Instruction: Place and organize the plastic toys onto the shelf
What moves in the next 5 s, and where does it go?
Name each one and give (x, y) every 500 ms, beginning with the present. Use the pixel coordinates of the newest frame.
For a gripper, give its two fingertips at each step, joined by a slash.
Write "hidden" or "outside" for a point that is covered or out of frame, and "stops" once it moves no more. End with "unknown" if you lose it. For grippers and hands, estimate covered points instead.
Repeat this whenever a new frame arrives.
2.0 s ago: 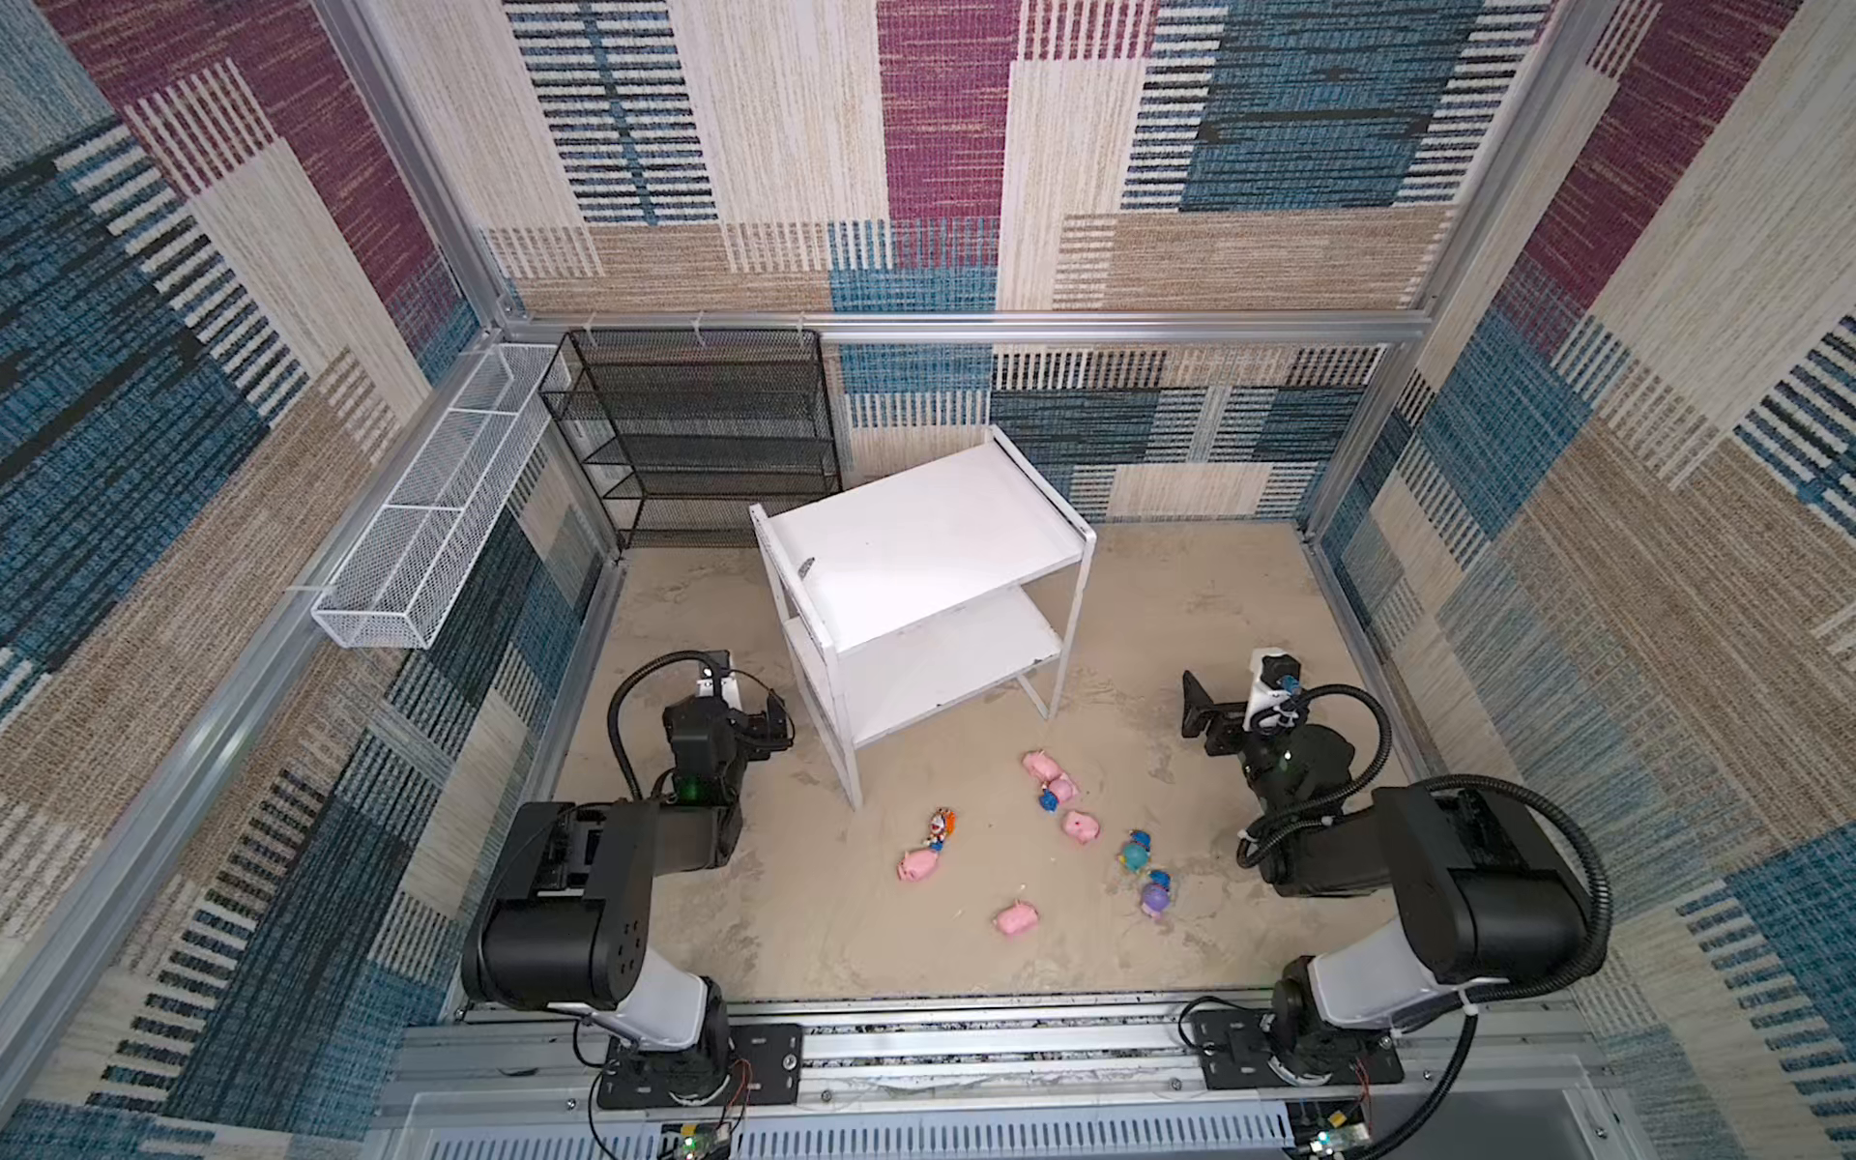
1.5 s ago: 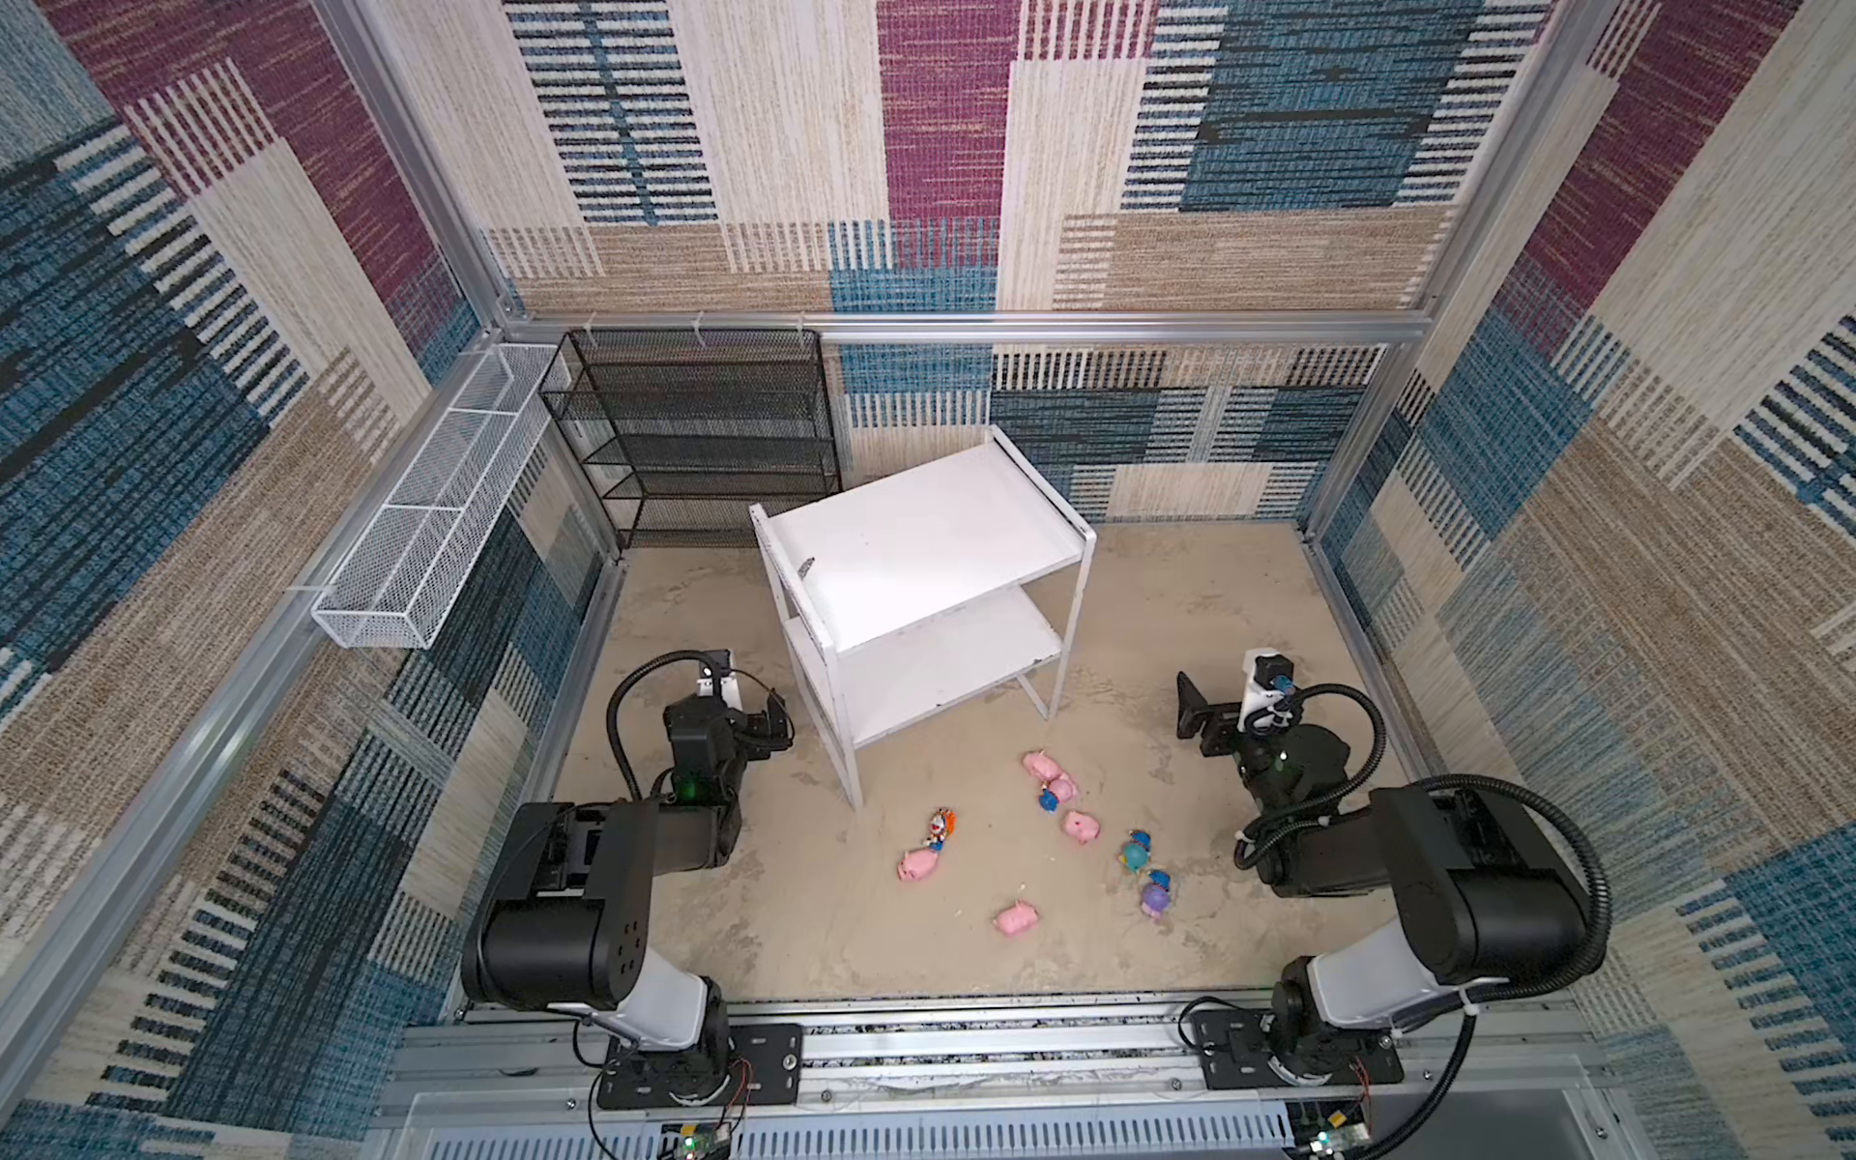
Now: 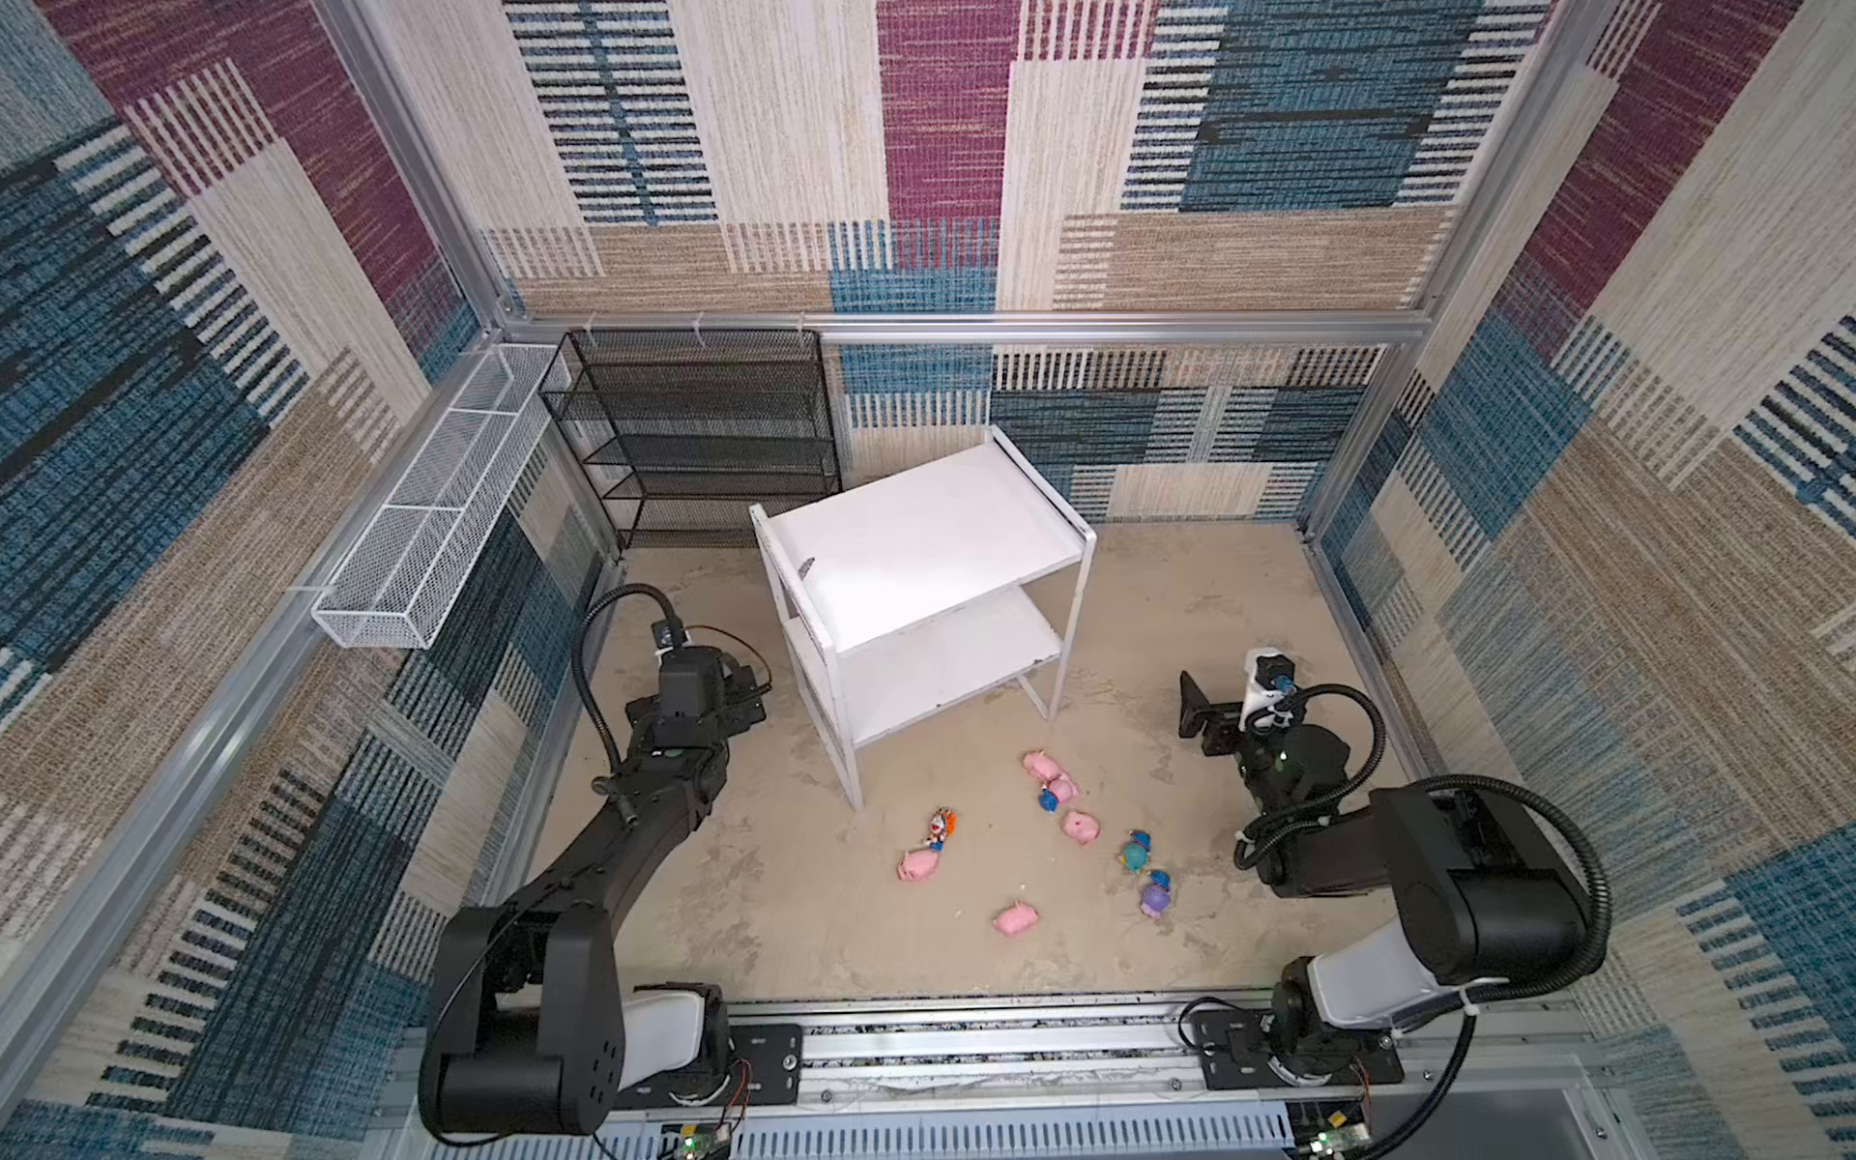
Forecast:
pink toy pig: (1079, 826) (1079, 826) (1079, 826) (1079, 826) (1079, 826) (1079, 826) (1053, 842) (1032, 854) (1027, 855) (1027, 855) hidden
robot's left gripper: (656, 703)/(733, 679) (639, 783)/(718, 740) (719, 805)/(803, 781) (771, 822)/(855, 814) (851, 827)/(929, 851) (873, 830)/(948, 861) (863, 832)/(937, 864) (868, 832)/(942, 865) (870, 832)/(943, 865) (878, 831)/(952, 865) (878, 847)/(949, 881)
robot's right gripper: (1185, 674)/(1257, 668) (1186, 674)/(1257, 668) (1169, 638)/(1237, 636) (1110, 673)/(1174, 672) (1064, 789)/(1121, 783) (1080, 819)/(1109, 818) (1051, 856)/(1073, 850) (1011, 881)/(1043, 860) (1012, 869)/(1043, 855) (1025, 912)/(1052, 894) (1022, 953)/(1049, 935)

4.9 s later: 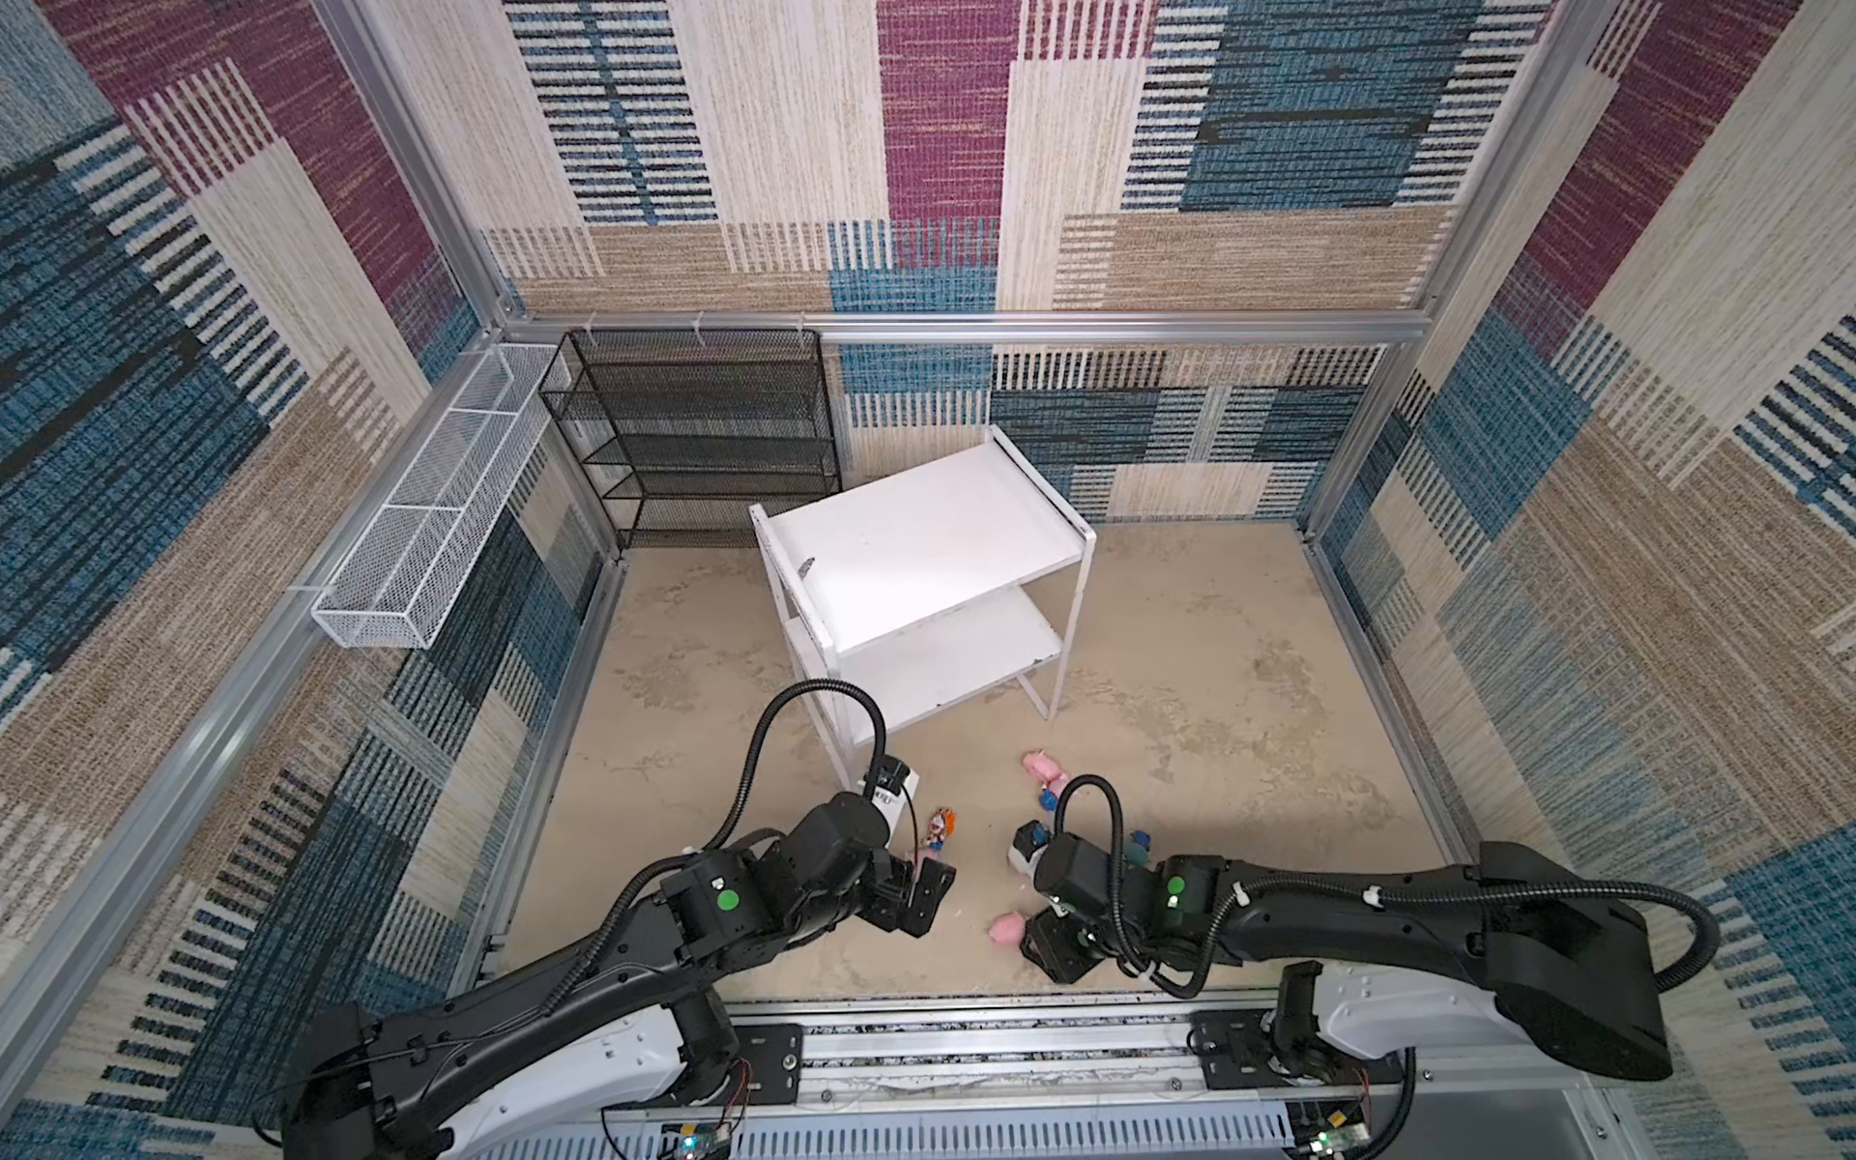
robot's left gripper: (880, 841)/(952, 876) (879, 853)/(950, 887) (885, 851)/(955, 887) (896, 841)/(965, 882) (896, 833)/(966, 875) (902, 832)/(971, 874) (901, 831)/(971, 873) (901, 829)/(971, 872) (910, 827)/(979, 871) stops
robot's right gripper: (1024, 950)/(1052, 931) (1031, 930)/(1062, 915) (1097, 807)/(1133, 810) (1070, 766)/(1105, 765) (1044, 754)/(1077, 749) (1031, 794)/(1063, 785) (1043, 759)/(1077, 751) (1040, 791)/(1078, 780) (1058, 821)/(1100, 813) stops

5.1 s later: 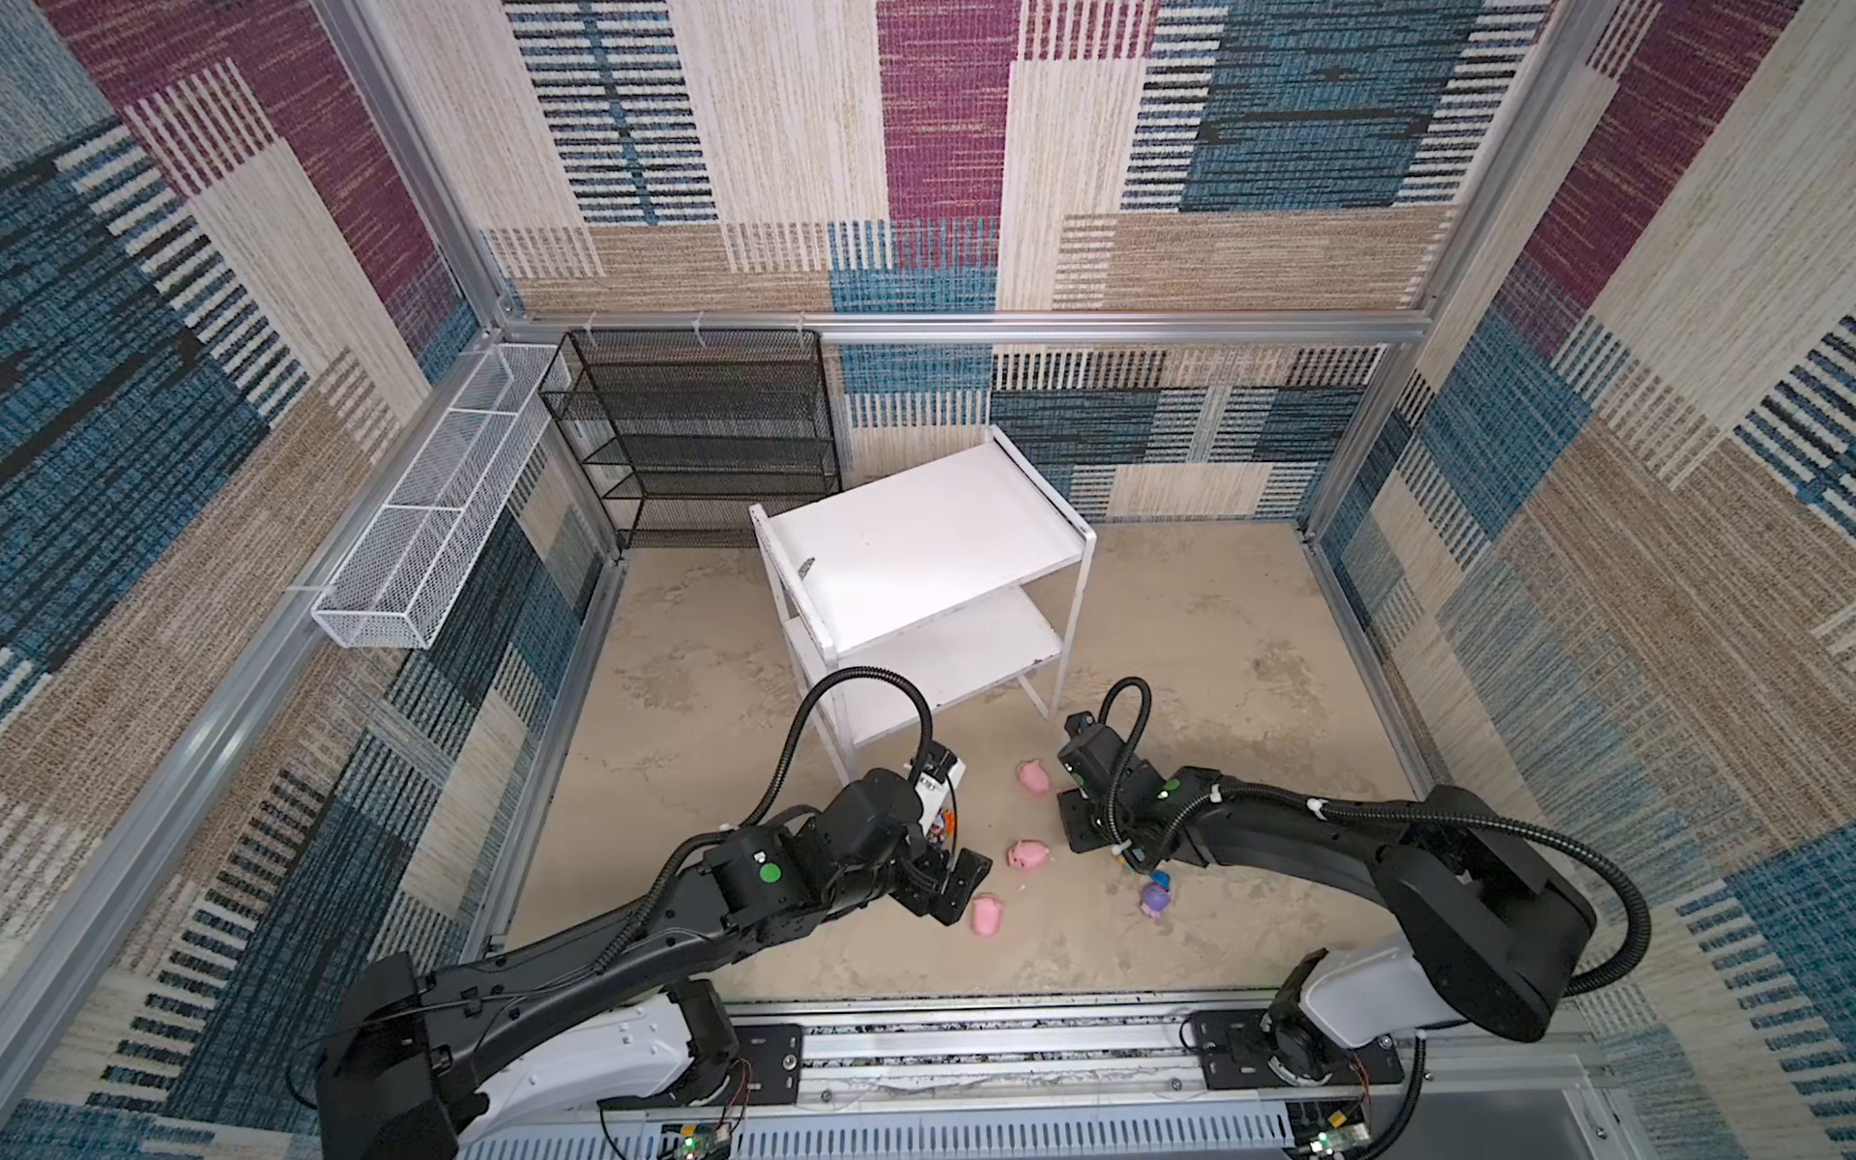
robot's left gripper: (920, 820)/(988, 866) (924, 811)/(991, 859) (958, 791)/(1022, 844) (984, 803)/(1027, 842) (1008, 803)/(1037, 829) (1021, 805)/(1035, 817) (1006, 750)/(1023, 761) (937, 612)/(960, 619) (862, 580)/(885, 582) (850, 578)/(872, 579) (844, 585)/(867, 585)
robot's right gripper: (1063, 816)/(1095, 807) (1052, 815)/(1069, 807) (1017, 832)/(1024, 816) (1012, 853)/(1013, 830) (1009, 852)/(1011, 828) (1011, 845)/(1013, 822) (1010, 857)/(1018, 796) (1003, 847)/(1024, 770) (1006, 835)/(1032, 759) stops

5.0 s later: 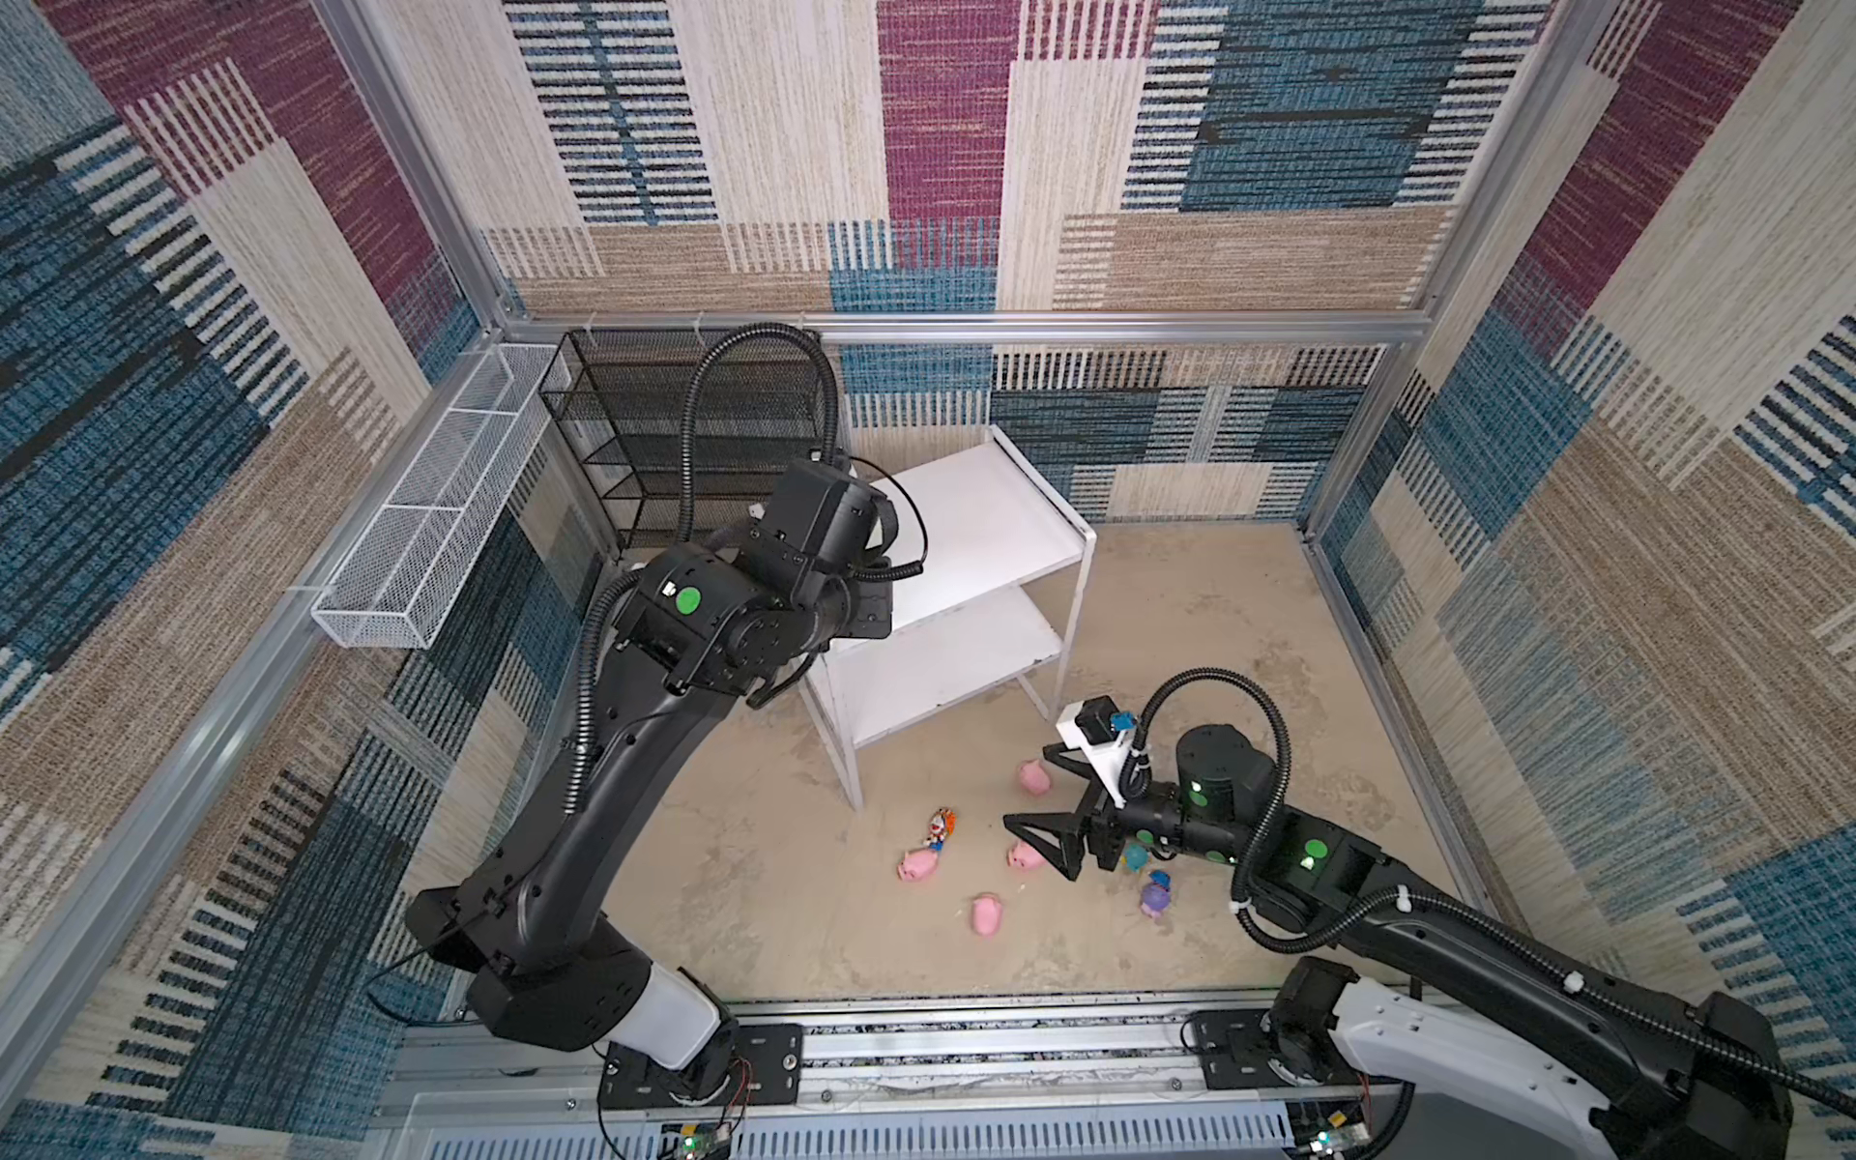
orange-hooded figurine: (940, 829) (940, 829) (940, 829) (940, 829) (940, 829) (940, 829) (940, 829) (940, 829) (953, 840) (981, 784) (997, 688)
robot's left gripper: (845, 584)/(867, 584) (839, 583)/(862, 583) (832, 583)/(871, 582) (812, 573)/(889, 572) (752, 612)/(854, 632) (742, 719)/(833, 755) (801, 777)/(874, 823) (806, 775)/(879, 822) (806, 773)/(879, 820) (808, 766)/(881, 812) (804, 729)/(881, 775)
robot's right gripper: (1005, 821)/(1042, 757) (1006, 826)/(1042, 762) (1006, 829)/(1042, 765) (1004, 828)/(1040, 766) (1001, 835)/(1045, 807) (943, 836)/(980, 824) (928, 818)/(959, 812) (918, 826)/(941, 819) (942, 826)/(958, 818) (970, 780)/(983, 761) (983, 689)/(995, 663)

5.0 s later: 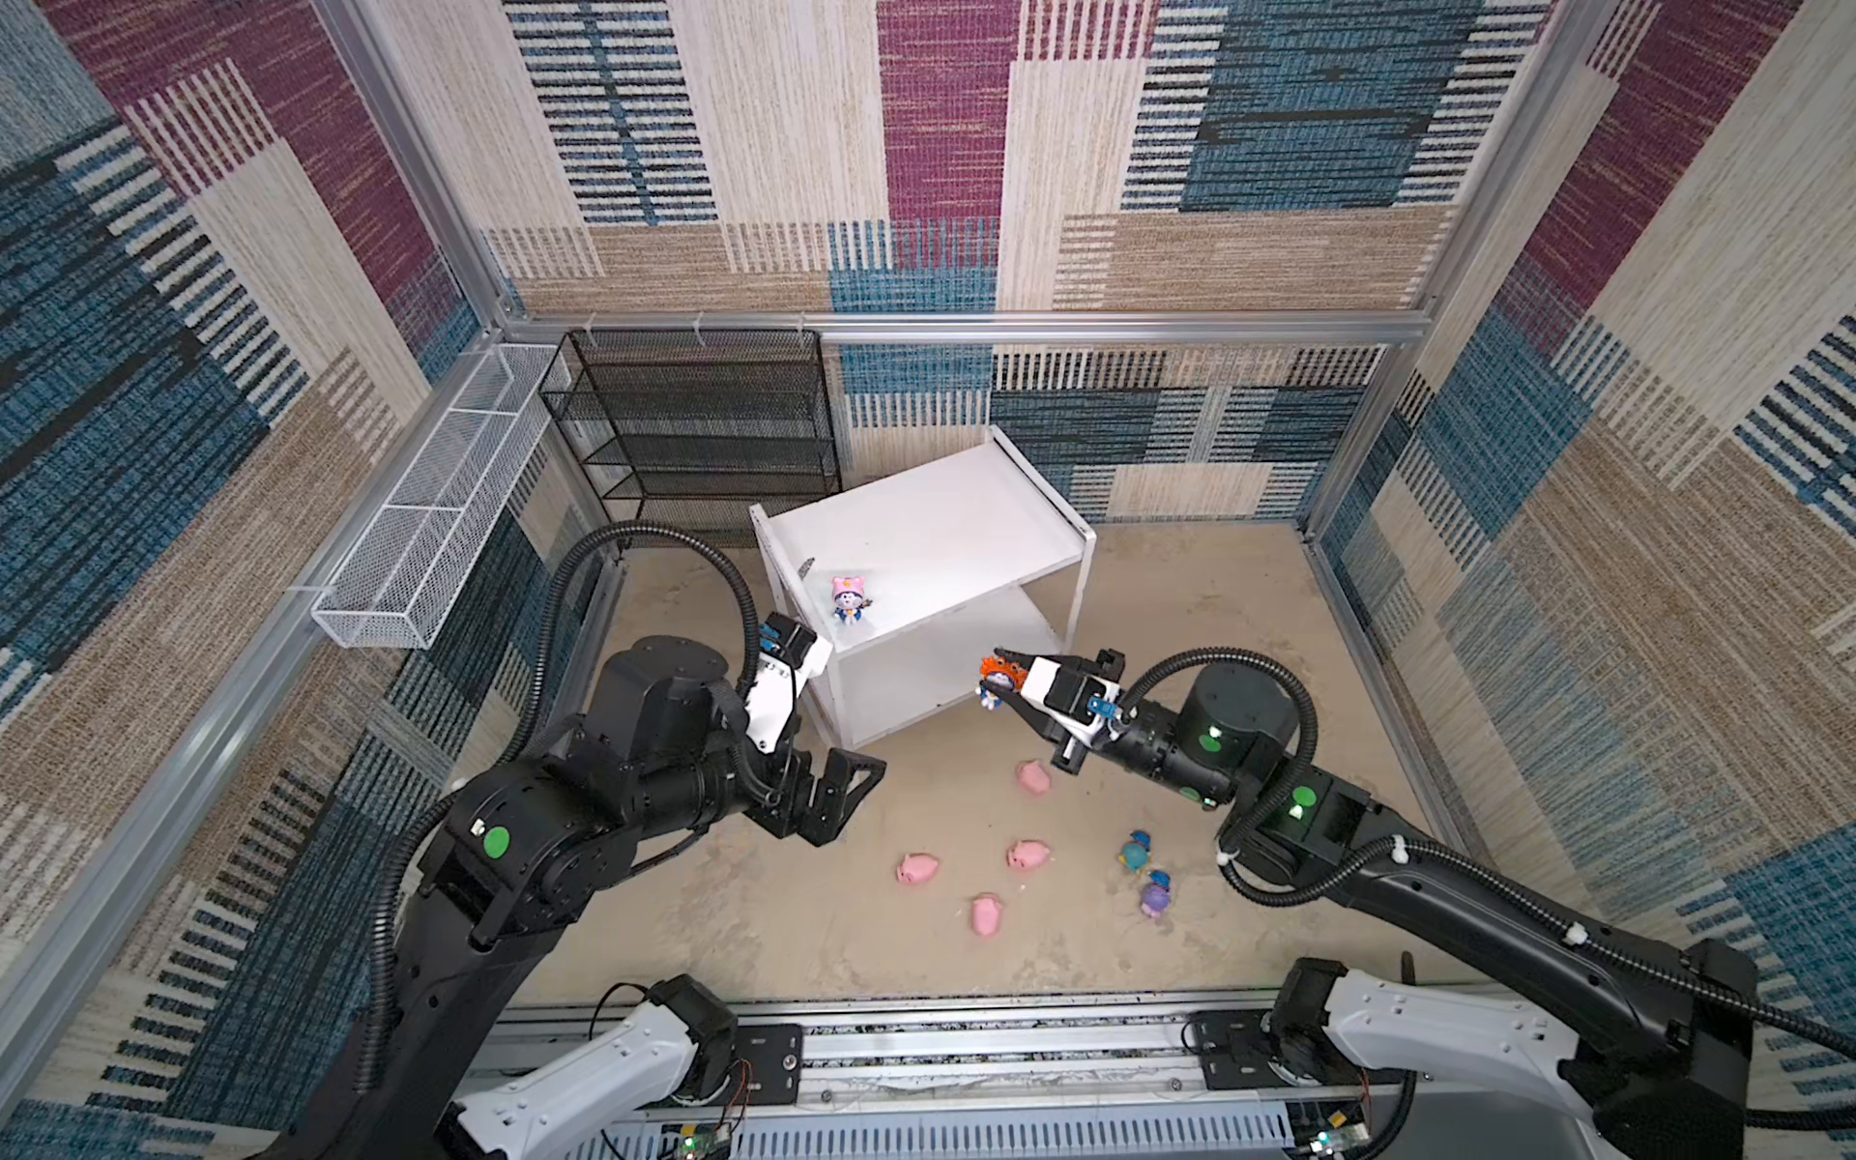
orange-hooded figurine: (998, 681) (954, 609) (934, 596) (914, 583) stops
robot's left gripper: (804, 725)/(882, 771) (782, 689)/(866, 740) (768, 695)/(853, 748) (771, 696)/(855, 749) (771, 696)/(855, 749) (772, 693)/(856, 746) (767, 671)/(854, 722) (793, 660)/(876, 717) (868, 710)/(924, 783) (889, 740)/(936, 818) (886, 758)/(931, 837)
robot's right gripper: (983, 680)/(995, 654) (944, 613)/(947, 585) (917, 603)/(917, 576) (905, 588)/(906, 562) (898, 590)/(897, 562) (898, 597)/(897, 562) (906, 603)/(905, 551) (962, 652)/(981, 545) (1043, 694)/(1095, 633) (1091, 787)/(1160, 793) (1114, 854)/(1182, 880)

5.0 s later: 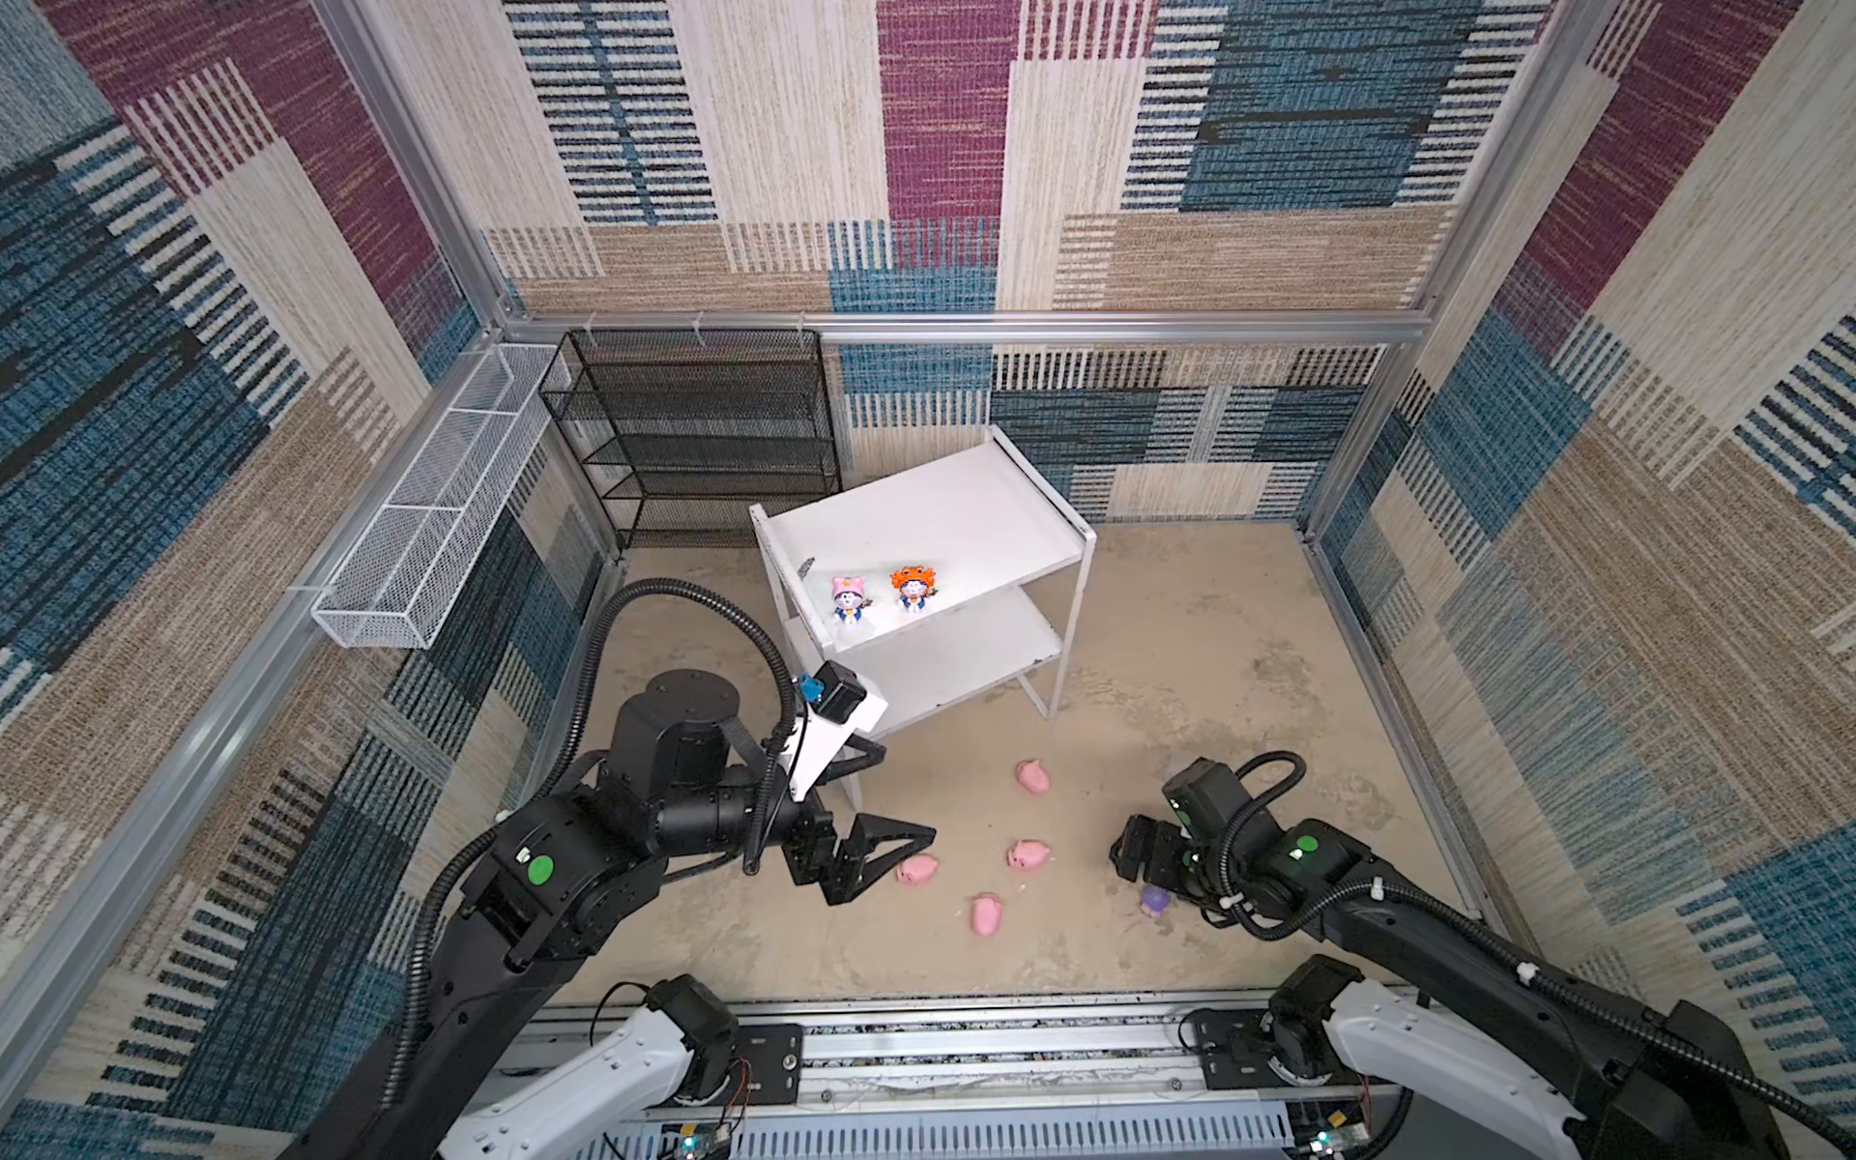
purple figurine: (1154, 893) hidden hidden hidden hidden hidden hidden hidden (1041, 873) (1036, 867) (1018, 887)
robot's left gripper: (886, 758)/(931, 837) (885, 759)/(932, 837) (889, 757)/(935, 834) (886, 753)/(934, 829) (888, 752)/(936, 828) (889, 753)/(938, 827) (889, 753)/(937, 828) (889, 755)/(936, 830) (888, 760)/(936, 834) (892, 769)/(940, 839) (927, 831)/(961, 911)
robot's right gripper: (1114, 854)/(1182, 880) (1075, 878)/(1131, 895) (1048, 858)/(1098, 856) (1030, 892)/(1076, 878) (1036, 894)/(1075, 883) (1031, 907)/(1071, 891) (1033, 919)/(1071, 901) (1037, 916)/(1062, 903) (1034, 903)/(1049, 894) (1034, 896)/(1046, 889) (1013, 937)/(1016, 925)

